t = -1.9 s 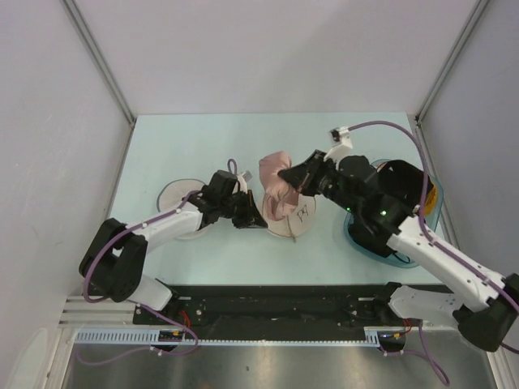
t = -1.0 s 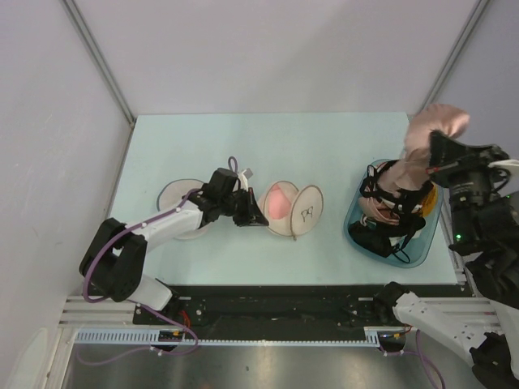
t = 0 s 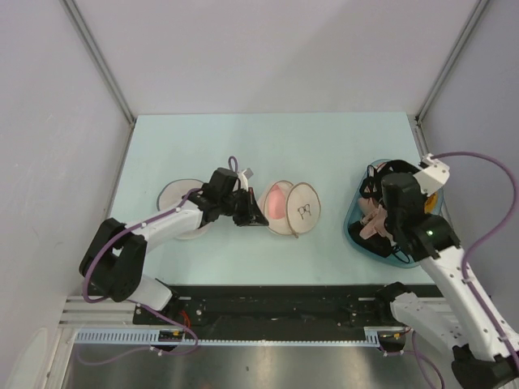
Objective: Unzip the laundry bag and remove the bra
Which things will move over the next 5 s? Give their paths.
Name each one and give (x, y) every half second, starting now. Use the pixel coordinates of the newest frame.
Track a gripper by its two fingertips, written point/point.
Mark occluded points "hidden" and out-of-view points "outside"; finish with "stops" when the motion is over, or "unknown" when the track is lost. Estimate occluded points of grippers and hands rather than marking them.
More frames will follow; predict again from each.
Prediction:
round mesh laundry bag with beige trim: (290, 208) (290, 208) (290, 208) (290, 208) (290, 209) (297, 219) (297, 215) (283, 217) (270, 233) (256, 232) (264, 222)
bright pink bra: (279, 203) (279, 203) (279, 203) (279, 203) (279, 204) (281, 207) (281, 207) (277, 211) (274, 222) (267, 227) (263, 210)
robot's left gripper: (268, 223)/(268, 223) (268, 223)/(268, 223) (267, 222)/(267, 222) (266, 222)/(266, 222) (265, 222)/(265, 222) (266, 222)/(266, 222) (266, 221)/(266, 221) (259, 215)/(259, 215) (250, 206)/(250, 206) (254, 197)/(254, 197) (261, 206)/(261, 206)
robot's right gripper: (398, 191)/(398, 191) (382, 215)/(382, 215) (381, 188)/(395, 198) (319, 194)/(328, 197) (270, 204)/(274, 205) (276, 209)/(289, 212) (281, 204)/(281, 204) (272, 197)/(272, 197) (282, 229)/(282, 229) (264, 222)/(264, 222) (270, 184)/(270, 184)

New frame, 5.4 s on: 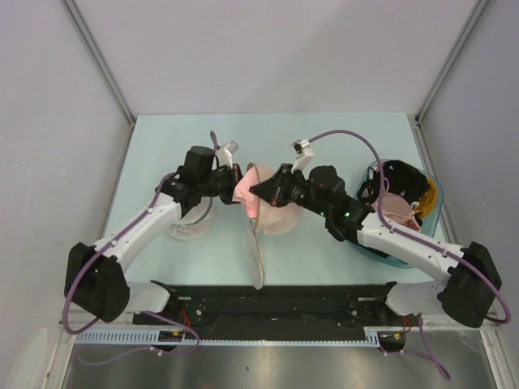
round mesh laundry bag with beige trim: (270, 214) (274, 223) (276, 232) (299, 246) (283, 232) (274, 225) stops
bright pink bra: (259, 197) (258, 189) (272, 175) (290, 162) (358, 149) (387, 160) (397, 170) (422, 177) (397, 206) stops
robot's left gripper: (259, 199)/(259, 199) (261, 201)/(261, 201) (264, 211)/(264, 211) (275, 222)/(275, 222) (264, 203)/(264, 203) (257, 199)/(257, 199) (257, 200)/(257, 200) stops
robot's right gripper: (251, 188)/(251, 188) (245, 186)/(245, 186) (278, 151)/(278, 151) (282, 130)/(282, 130) (362, 110)/(362, 110) (396, 145)/(396, 145) (411, 151)/(411, 151) (441, 153)/(441, 153) (404, 168)/(404, 168) (394, 187)/(394, 187) (402, 159)/(416, 168)

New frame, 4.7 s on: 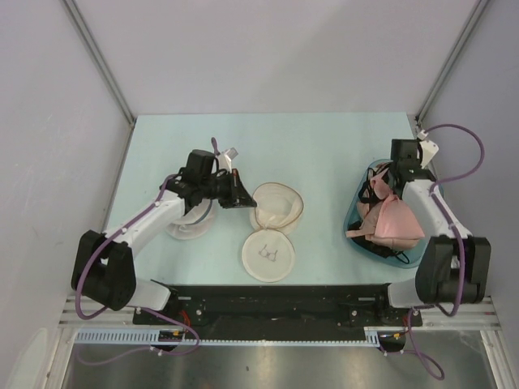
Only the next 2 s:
round mesh laundry bag with beige trim: (273, 227) (274, 226) (268, 217) (259, 204) (259, 203)
bright pink bra: (395, 211) (396, 206) (400, 203) (408, 194) (408, 194)
robot's left gripper: (256, 204)/(256, 204) (257, 203)/(257, 203) (257, 177)/(257, 177) (237, 168)/(256, 161) (226, 181)/(245, 183)
robot's right gripper: (394, 178)/(400, 182) (399, 159)/(415, 170) (345, 184)/(368, 188) (338, 192)/(367, 198) (337, 197)/(367, 204)

